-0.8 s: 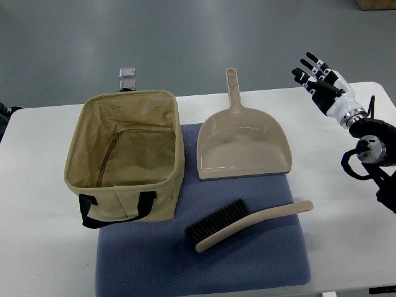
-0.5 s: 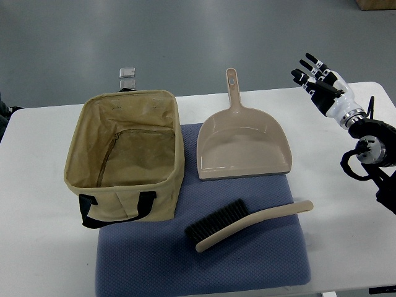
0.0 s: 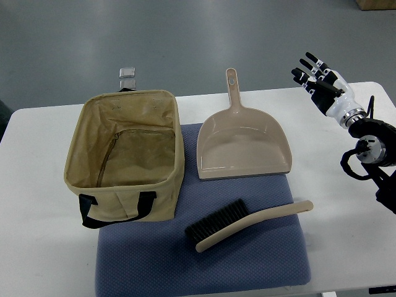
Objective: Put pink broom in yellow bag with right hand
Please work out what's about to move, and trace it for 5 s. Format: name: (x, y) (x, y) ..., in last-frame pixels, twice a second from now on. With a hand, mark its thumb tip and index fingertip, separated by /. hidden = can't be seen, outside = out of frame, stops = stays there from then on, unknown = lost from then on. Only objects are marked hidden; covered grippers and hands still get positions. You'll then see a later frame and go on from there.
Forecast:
white and black five-fingered robot hand: (296, 72)/(307, 53) (297, 71)/(309, 52) (298, 69)/(309, 50) (297, 69)/(306, 50) (298, 70)/(303, 48) (304, 74)/(301, 44) (285, 111)/(272, 68) (275, 171)/(248, 126) (284, 215)/(244, 180) (287, 226)/(248, 200) (286, 224)/(258, 205)

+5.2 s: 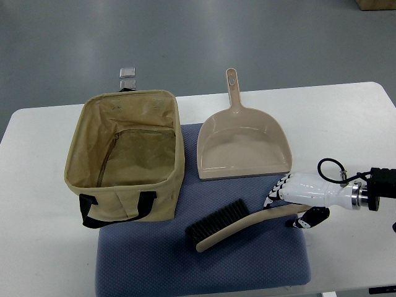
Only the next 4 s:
pink hand broom with black bristles: (240, 223) (241, 222) (244, 137) (217, 138) (191, 139) (164, 140) (136, 145) stops
white and black five-fingered robot hand: (286, 223)/(264, 207) (283, 198)/(270, 189) (288, 113)/(277, 106) (254, 102)/(236, 91) (220, 91)/(195, 77) (186, 80)/(154, 62) (202, 68)/(168, 29) (256, 40)/(259, 3) (290, 54)/(299, 28)

